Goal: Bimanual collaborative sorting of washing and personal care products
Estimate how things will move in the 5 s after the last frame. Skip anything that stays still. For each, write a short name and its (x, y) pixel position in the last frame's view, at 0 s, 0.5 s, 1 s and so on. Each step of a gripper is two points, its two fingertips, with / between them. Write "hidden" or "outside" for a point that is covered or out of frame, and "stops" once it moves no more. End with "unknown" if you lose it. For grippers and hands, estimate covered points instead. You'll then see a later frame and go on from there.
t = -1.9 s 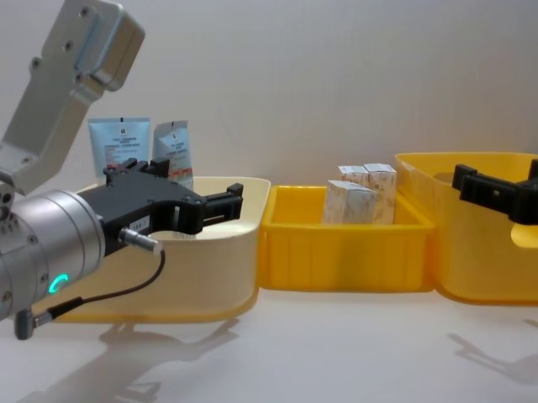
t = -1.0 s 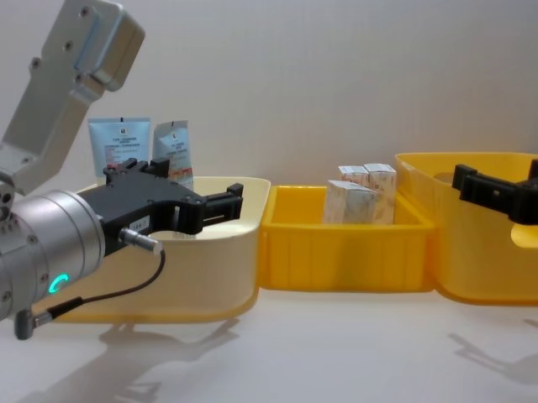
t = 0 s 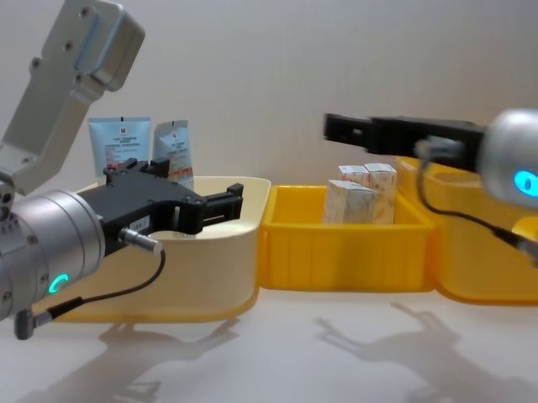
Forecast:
white patterned soap box: (349, 223) (349, 223) (349, 223) (349, 223) (349, 223) (349, 223) (349, 223) (349, 223) (349, 223) (344, 223) (338, 222)
right gripper: (329, 128)/(398, 128) (326, 123)/(395, 125) (343, 124)/(416, 128) (334, 138)/(406, 151) (325, 150)/(396, 167) (322, 160)/(394, 169) (319, 169)/(392, 171) (315, 180)/(388, 182) (307, 183)/(380, 188) (307, 184)/(370, 187) (314, 184)/(356, 187)

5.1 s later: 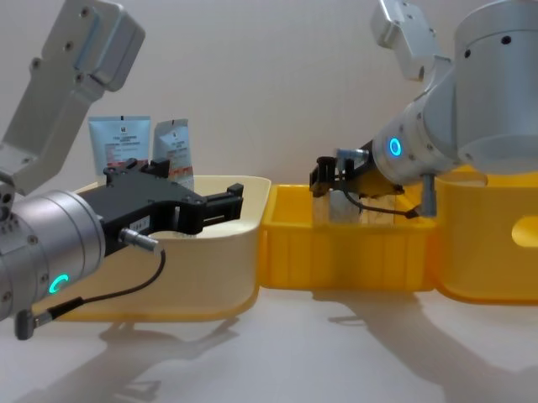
white patterned soap box: (336, 222) (346, 171) (356, 120) (391, 69) (464, 18) (499, 44) (501, 118) (497, 219) (479, 220) (488, 220) (490, 220)
left gripper: (237, 202)/(162, 170) (237, 202)/(162, 170) (237, 202)/(162, 170) (237, 202)/(162, 170) (237, 202)/(162, 170) (237, 202)/(162, 170) (237, 202)/(162, 170) (234, 197)/(160, 165) (218, 171)/(145, 136) (193, 142)/(120, 107) (190, 151)/(120, 123)
right gripper: (316, 184)/(353, 186) (327, 129)/(364, 131) (339, 73)/(374, 75) (374, 30)/(410, 31) (445, 5)/(482, 5) (478, 8)/(515, 8) (474, 67)/(518, 67) (449, 134)/(521, 134) (440, 163)/(513, 166) (438, 169)/(511, 171) (437, 171)/(510, 172)

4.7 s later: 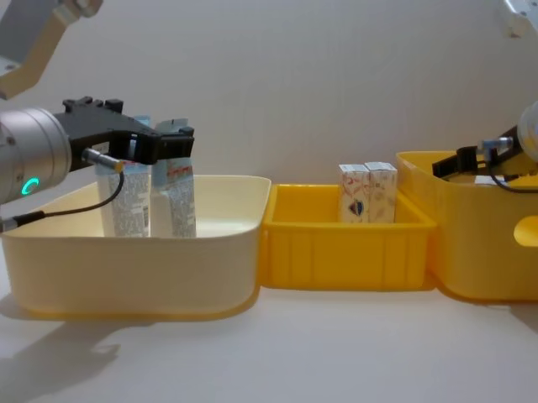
blue and white cleanser tube: (174, 203) (174, 203) (174, 203) (174, 203) (171, 203) (169, 202) (169, 202) (169, 202) (170, 196) (179, 164) (199, 109)
left gripper: (188, 143)/(115, 111) (191, 156)/(124, 131) (193, 170)/(133, 151) (195, 183)/(141, 171) (187, 182)/(150, 175) (183, 182)/(154, 177) (182, 182)/(155, 177) (182, 182)/(155, 177) (184, 175)/(156, 170) (194, 144)/(166, 139) (215, 92)/(187, 87)

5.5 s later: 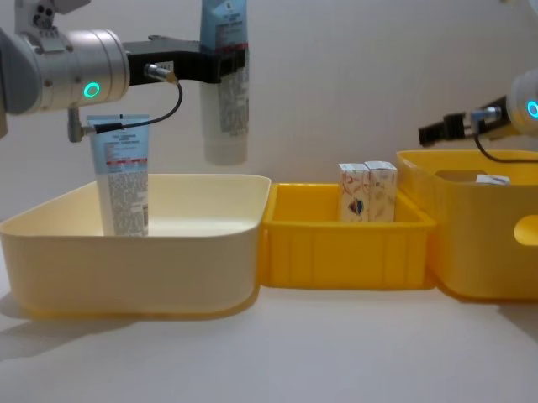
blue and white cleanser tube: (224, 76) (234, 67) (246, 58) (265, 43) (272, 39) (273, 42) (272, 47) (271, 55) stops
left gripper: (240, 59)/(214, 55) (250, 49)/(223, 46) (262, 39)/(235, 37) (281, 22)/(254, 21) (288, 19)/(261, 18) (289, 22)/(262, 21) (288, 28)/(261, 27) (287, 36)/(260, 35) stops
right gripper: (424, 137)/(493, 133) (404, 79)/(469, 72) (375, 79)/(434, 72) (324, 140)/(376, 122) (282, 183)/(328, 153) (269, 156)/(313, 126) (285, 149)/(329, 119) (296, 124)/(341, 98) (292, 113)/(337, 90) (279, 115)/(321, 94) (265, 118)/(304, 98)

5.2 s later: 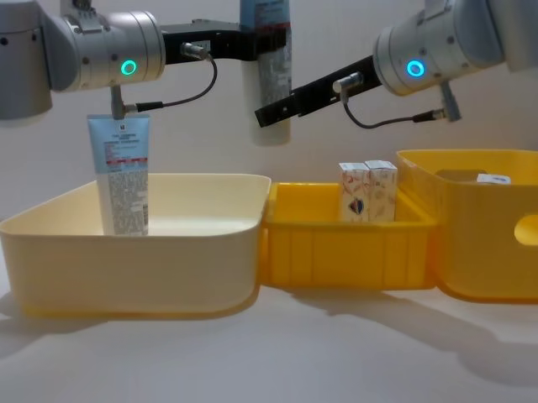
blue and white cleanser tube: (266, 56) (265, 60) (261, 63) (256, 63) (252, 63) (251, 63) (251, 63) (251, 63) (255, 63) (271, 62) (288, 60)
left gripper: (282, 38)/(256, 36) (281, 42)/(254, 40) (277, 44)/(250, 42) (273, 44)/(246, 42) (269, 44)/(242, 43) (268, 44)/(241, 43) (268, 44)/(241, 43) (268, 44)/(241, 43) (269, 45)/(241, 42) (276, 46)/(238, 41) (282, 46)/(236, 39)
right gripper: (260, 118)/(297, 99) (242, 124)/(277, 105) (227, 129)/(261, 111) (222, 129)/(251, 113) (220, 128)/(243, 116) (220, 127)/(240, 117) (220, 127)/(240, 117) (219, 127)/(240, 117) (223, 127)/(243, 117) (241, 126)/(260, 116) (258, 125)/(278, 115)

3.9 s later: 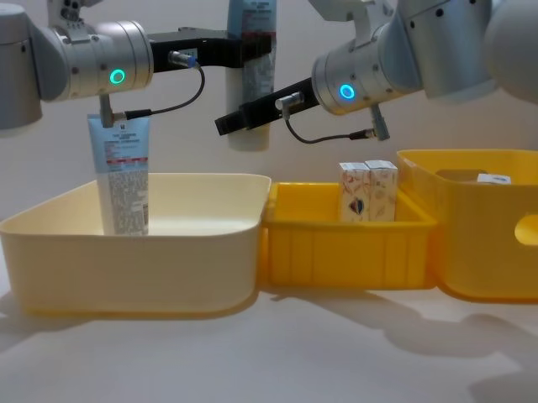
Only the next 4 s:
blue and white cleanser tube: (251, 63) (268, 62) (284, 61) (310, 56) (372, 36) (424, 26) (463, 33) (482, 67) (471, 142)
left gripper: (268, 44)/(241, 43) (274, 45)/(239, 41) (281, 46)/(236, 39) stops
right gripper: (219, 127)/(240, 117) (237, 126)/(257, 116) (255, 126)/(274, 115) (281, 121)/(301, 111) (343, 100)/(363, 92) (397, 89)/(420, 81) (439, 92)/(467, 85) (466, 95)/(504, 89) (467, 99)/(525, 93)

